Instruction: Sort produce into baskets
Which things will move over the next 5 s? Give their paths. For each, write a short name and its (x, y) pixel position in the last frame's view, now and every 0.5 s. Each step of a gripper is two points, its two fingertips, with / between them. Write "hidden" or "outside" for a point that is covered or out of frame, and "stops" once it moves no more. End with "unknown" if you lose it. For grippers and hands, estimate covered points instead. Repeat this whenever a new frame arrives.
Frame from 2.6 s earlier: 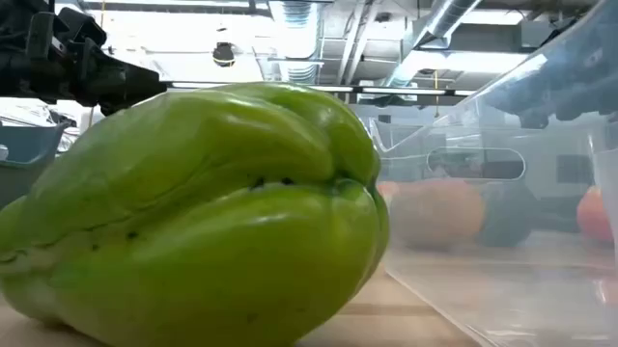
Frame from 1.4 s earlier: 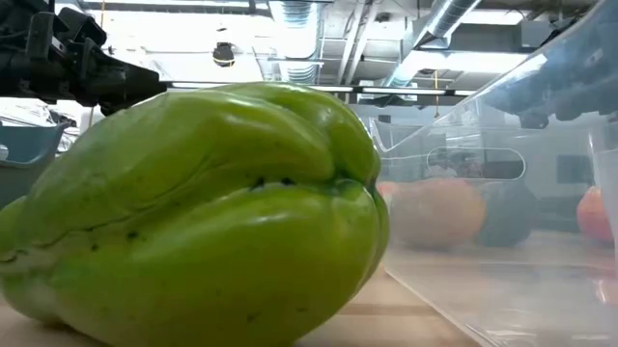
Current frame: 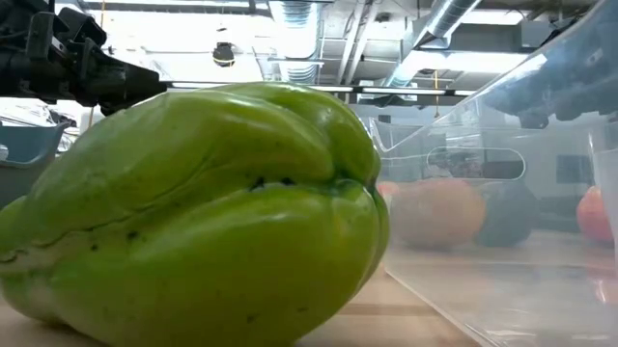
red apple: (603, 214) (603, 214) (603, 214) (603, 214) (603, 214) (603, 214) (604, 215) (607, 217) (608, 203) (607, 183) hidden
robot's right gripper: (490, 103)/(486, 108) (509, 95)/(490, 123) (509, 67)/(484, 104) (537, 101)/(518, 129) outside/(607, 156) outside outside outside outside outside outside

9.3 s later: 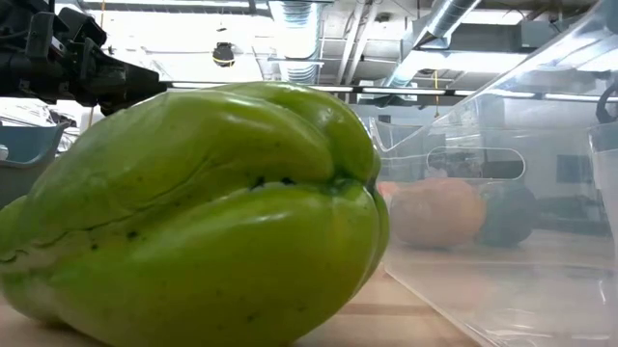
robot's left gripper: (165, 89)/(158, 81) (165, 89)/(158, 81) (165, 89)/(158, 81) (165, 89)/(158, 81) (165, 89)/(158, 81) (165, 89)/(158, 81) (165, 89)/(158, 81) (165, 89)/(159, 82) (168, 94)/(162, 83) (173, 106)/(172, 82) (188, 54)/(183, 29)
robot's right gripper: outside outside outside outside outside outside (537, 5)/(552, 64) (457, 66)/(491, 95) (442, 79)/(479, 103) stops

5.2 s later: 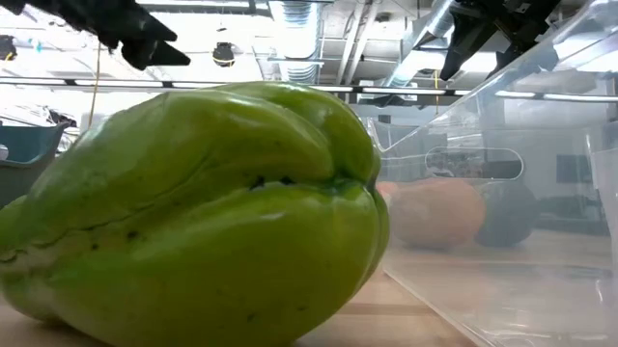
red apple: hidden hidden hidden hidden hidden hidden hidden hidden (325, 74) (345, 58) (374, 32)
robot's left gripper: (190, 63)/(178, 43) (190, 108)/(151, 91) (177, 151)/(124, 142) (193, 135)/(146, 123) (188, 145)/(139, 133) (158, 200)/(98, 195) (153, 208)/(100, 206) (204, 164)/(166, 167) (309, 92)/(303, 93) (344, 60)/(350, 57) (372, 29)/(382, 18)
robot's right gripper: (441, 78)/(475, 101) (441, 78)/(475, 101) (441, 78)/(475, 101) (441, 78)/(475, 101) (441, 83)/(475, 104) (440, 86)/(475, 107) (440, 86)/(475, 107) (442, 84)/(475, 105) (426, 67)/(457, 96) (391, 20)/(421, 67) (383, 2)/(411, 55)

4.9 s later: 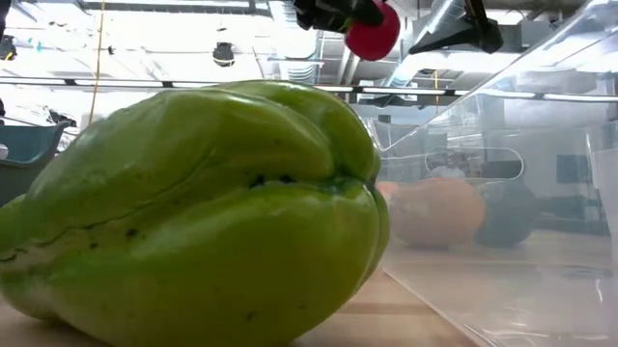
red apple: (372, 31) (385, 35) (388, 36) (402, 47) (425, 61) hidden hidden hidden hidden hidden hidden
robot's left gripper: (369, 32)/(379, 22) (380, 36)/(393, 25) (383, 38)/(395, 28) (383, 33)/(397, 20) (342, 38)/(347, 27) (330, 49)/(333, 34) (333, 39)/(337, 18) (334, 39)/(338, 18) (334, 39)/(338, 18) (334, 39)/(338, 18) (320, 44)/(316, 12)
robot's right gripper: (383, 3)/(411, 55) (374, 4)/(402, 56) (365, 22)/(392, 67) (370, 32)/(395, 71) (451, 50)/(473, 91) outside outside outside outside outside outside

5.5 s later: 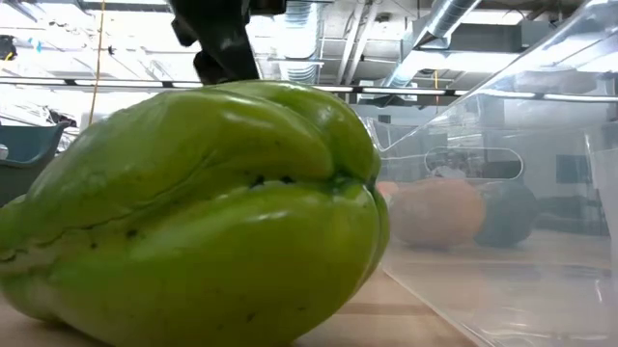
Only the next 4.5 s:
robot's left gripper: (258, 115)/(256, 88) (251, 152)/(251, 130) (250, 193)/(246, 183) (248, 227)/(246, 228) (255, 219)/(248, 220) (227, 176)/(245, 168) (207, 210)/(230, 207) (199, 236)/(221, 238) (203, 236)/(216, 238) (247, 188)/(204, 186)

